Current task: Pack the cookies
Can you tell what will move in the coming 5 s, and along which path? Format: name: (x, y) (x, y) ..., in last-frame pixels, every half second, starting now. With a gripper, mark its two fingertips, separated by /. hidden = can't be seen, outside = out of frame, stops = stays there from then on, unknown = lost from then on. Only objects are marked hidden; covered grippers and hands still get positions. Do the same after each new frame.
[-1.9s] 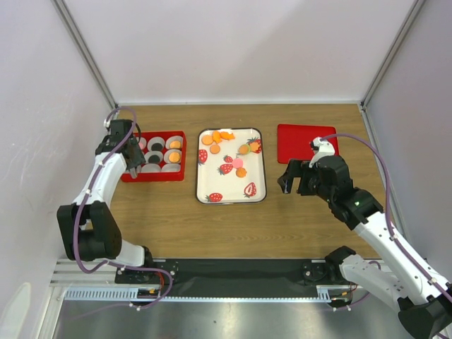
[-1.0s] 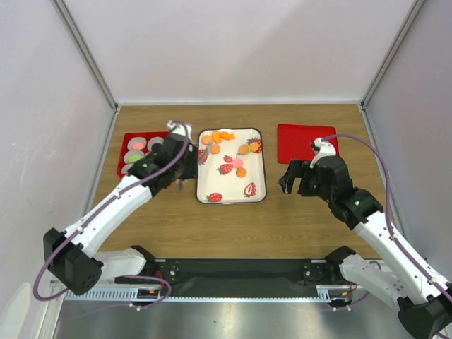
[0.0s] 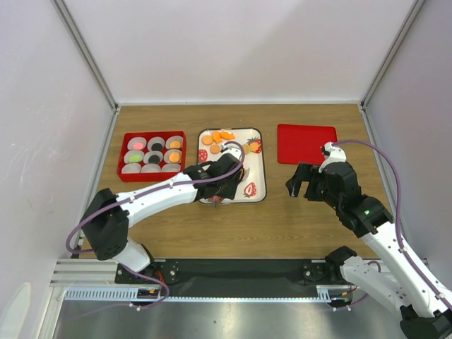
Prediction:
metal tongs: (229, 186) (229, 186) (224, 178) (206, 170) (185, 170) (172, 173) (166, 176) (165, 177) (165, 174) (178, 166) (218, 160)
round orange cookie: (241, 172) hidden hidden hidden hidden hidden hidden hidden hidden (173, 169) hidden
robot's left gripper: (221, 188)/(232, 191) (224, 188)/(232, 190) (220, 181)/(228, 183) (201, 170)/(210, 171) (175, 168)/(185, 167) (164, 176)/(173, 174) (158, 178)/(167, 176) (159, 177)/(168, 176) (158, 177)/(169, 176) (164, 164)/(175, 163) (211, 166)/(222, 168)
robot's right gripper: (288, 183)/(312, 184) (288, 183)/(312, 184) (287, 170)/(312, 173) (281, 167)/(305, 171) (276, 182)/(299, 185) (271, 184)/(293, 187) (270, 186)/(293, 189) (270, 188)/(293, 191) (270, 189)/(293, 191) (270, 189)/(293, 191) (276, 180)/(299, 184)

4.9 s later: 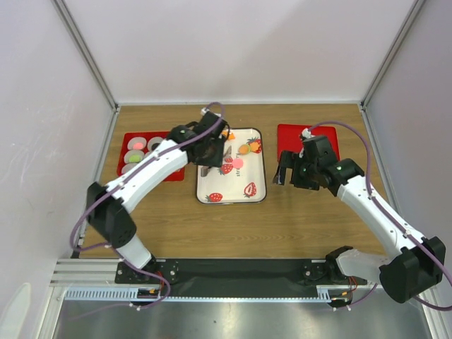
metal tongs: (215, 158) (227, 166) (230, 168) (230, 168) (223, 153) (162, 154) (150, 173) (149, 174) (153, 172) (191, 156) (228, 148)
round pink cookie: (237, 163) (237, 163) (237, 163) hidden (234, 146) hidden hidden hidden hidden hidden hidden
robot's left gripper: (207, 163)/(218, 164) (219, 168)/(230, 170) (223, 169)/(234, 172) (224, 170)/(232, 172) (220, 157)/(228, 158) (156, 157)/(165, 155) (144, 177)/(152, 175) (143, 177)/(153, 174) (141, 178)/(152, 174) (162, 155)/(174, 152) (220, 152)/(231, 152)
robot's right gripper: (274, 181)/(297, 184) (281, 180)/(304, 184) (283, 179)/(306, 184) (283, 179)/(307, 183) (284, 179)/(307, 183) (280, 178)/(303, 182) (277, 180)/(299, 185) (277, 181)/(299, 185) (277, 181)/(299, 186) (277, 181)/(300, 186) (291, 174)/(315, 180)

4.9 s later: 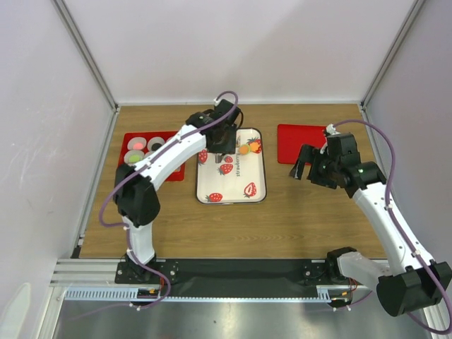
metal tongs: (227, 148) (232, 150) (235, 152) (235, 152) (234, 150) (212, 151) (156, 161) (138, 167) (131, 170) stops
round orange cookie: (243, 150) (243, 150) (243, 150) (243, 150) (243, 150) hidden hidden hidden hidden hidden (136, 170)
robot's left gripper: (219, 152)/(230, 152) (226, 150)/(238, 151) (228, 154)/(240, 155) (230, 155)/(240, 156) (231, 154)/(240, 154) (213, 147)/(221, 147) (152, 165)/(161, 163) (132, 176)/(141, 173) (123, 174)/(132, 170) stops

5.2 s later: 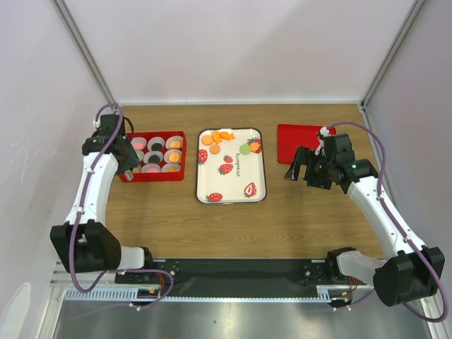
metal tongs: (130, 165) (154, 160) (244, 174) (286, 197) (284, 214) stops
red rectangular lid: (308, 145) (308, 145) (308, 145) (308, 145) (308, 145) (308, 145) (308, 145) (308, 145) (309, 141) (310, 135) (307, 131)
robot's left gripper: (124, 171)/(134, 166) (151, 165)/(162, 163) (243, 177)/(253, 181) (276, 200)/(285, 207) (272, 215)/(284, 226) (277, 198)/(293, 214) (248, 162)/(267, 173) (229, 159)/(248, 166) (223, 157)/(242, 163) (223, 159)/(240, 161) (222, 143)/(240, 143)
robot's right gripper: (286, 177)/(308, 183) (288, 172)/(310, 178) (305, 146)/(326, 159) (317, 143)/(338, 159) (318, 148)/(338, 165) (329, 146)/(346, 164) (335, 135)/(349, 144) (337, 145)/(345, 149) (337, 150)/(339, 151) (338, 152)/(338, 152) (338, 141)/(338, 141)

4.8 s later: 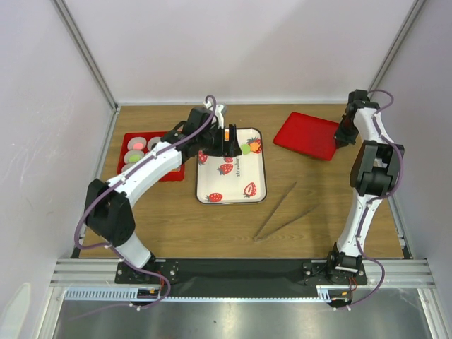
red rectangular lid: (309, 136) (305, 126) (282, 123) (263, 128) (251, 127) (234, 132) (226, 142) (224, 151) (219, 145) (218, 120) (205, 130)
robot's left gripper: (223, 151)/(240, 153) (227, 136)/(243, 135) (234, 127)/(248, 123) (232, 132)/(238, 129) (224, 120)/(225, 119) (204, 131)/(205, 130) (197, 144)/(197, 143) (198, 146)/(198, 145) (189, 142)/(199, 130) (146, 129)/(157, 117) (164, 148)/(174, 143)
robot's right gripper: (338, 147)/(338, 147) (337, 136)/(337, 136) (318, 132)/(318, 132) (297, 135)/(297, 135) (284, 136)/(294, 138) (242, 160)/(261, 147) (222, 174)/(234, 157) (224, 164)/(230, 156) (226, 160)/(227, 158) (220, 126)/(222, 124) (213, 130)/(214, 129)

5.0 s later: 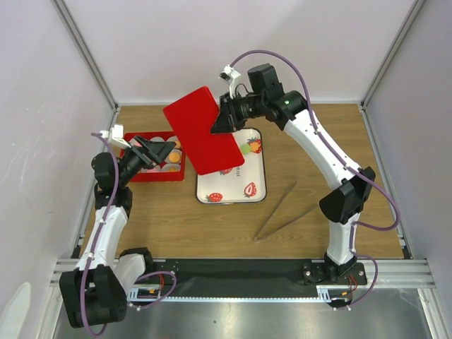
red rectangular lid: (203, 131) (189, 131) (189, 134) (188, 137) (177, 134) (164, 132) (152, 133) (149, 131) (149, 135) (149, 140) (150, 143)
robot's left gripper: (164, 147)/(174, 143) (168, 145)/(177, 143) (174, 142)/(176, 141) (175, 142)/(176, 142) (166, 134)/(166, 133) (150, 130)/(150, 129) (143, 135)/(142, 134) (140, 131)/(140, 129) (142, 136)/(142, 135) (144, 147)/(144, 145) (145, 150)/(144, 149)
robot's right gripper: (212, 131)/(213, 130) (202, 128)/(202, 128) (202, 129)/(202, 129) (200, 126)/(203, 127) (235, 107)/(249, 114) (223, 107)/(239, 110) (207, 117)/(221, 118) (189, 122)/(202, 122) (185, 121)/(199, 122) (178, 124)/(191, 124) (177, 127)/(190, 126)

